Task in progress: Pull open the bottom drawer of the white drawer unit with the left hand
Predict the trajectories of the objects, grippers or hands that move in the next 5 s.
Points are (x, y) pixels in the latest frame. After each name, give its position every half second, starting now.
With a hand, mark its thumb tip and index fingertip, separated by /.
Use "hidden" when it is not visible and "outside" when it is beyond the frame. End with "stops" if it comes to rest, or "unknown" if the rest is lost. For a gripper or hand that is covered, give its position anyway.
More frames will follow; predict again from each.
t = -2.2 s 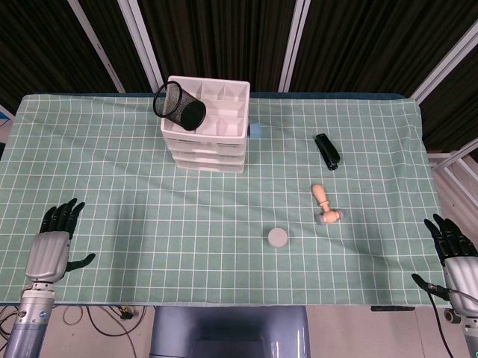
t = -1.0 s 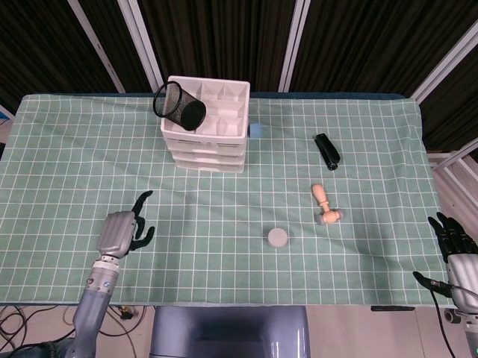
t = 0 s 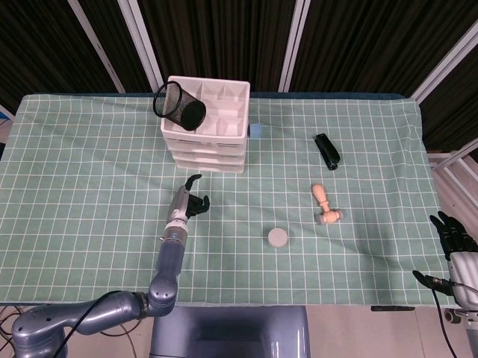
left robot hand: (206, 196)/(201, 175) (212, 188)/(206, 170) (217, 185)/(212, 170) (220, 184)/(216, 169) (222, 182)/(218, 169) (223, 182)/(221, 171) (221, 185)/(222, 174) (220, 189)/(221, 177) (218, 188)/(220, 175) (213, 183)/(217, 171) (208, 180)/(213, 168)

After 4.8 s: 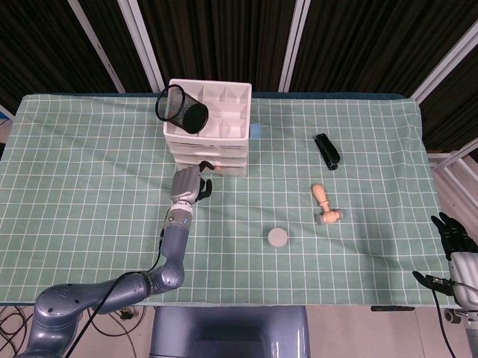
clear plastic drawer: (212, 160) (212, 160) (212, 163) (212, 172) (211, 184) (208, 189) stops
orange toy turtle: (211, 163) (211, 163) (211, 166) (211, 174) (211, 187) (208, 192) (208, 192) (209, 193) (211, 195) stops
left robot hand: (209, 180)/(214, 169) (208, 181)/(211, 168) (205, 183)/(210, 171) (205, 187)/(208, 182) (204, 200)/(208, 197) (205, 213)/(205, 198) (208, 200)/(208, 183) (202, 200)/(205, 185) (203, 200)/(206, 186) (205, 200)/(209, 186) (207, 200)/(210, 186)

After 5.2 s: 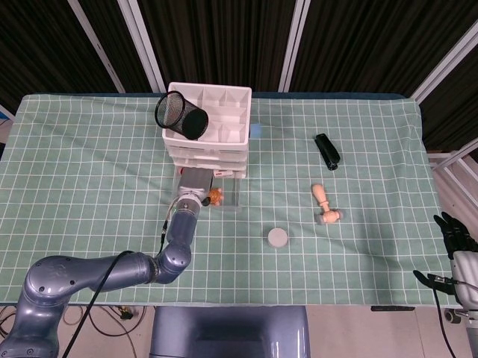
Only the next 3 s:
orange toy turtle: (214, 196) (214, 197) (214, 198) (219, 195) (218, 211) (202, 235) (180, 256)
left robot hand: (208, 200)/(211, 186) (208, 201)/(211, 187) (208, 202)/(211, 188) (214, 197)/(217, 186) (211, 212)/(214, 202) (195, 236)/(198, 227) (173, 257)/(176, 248)

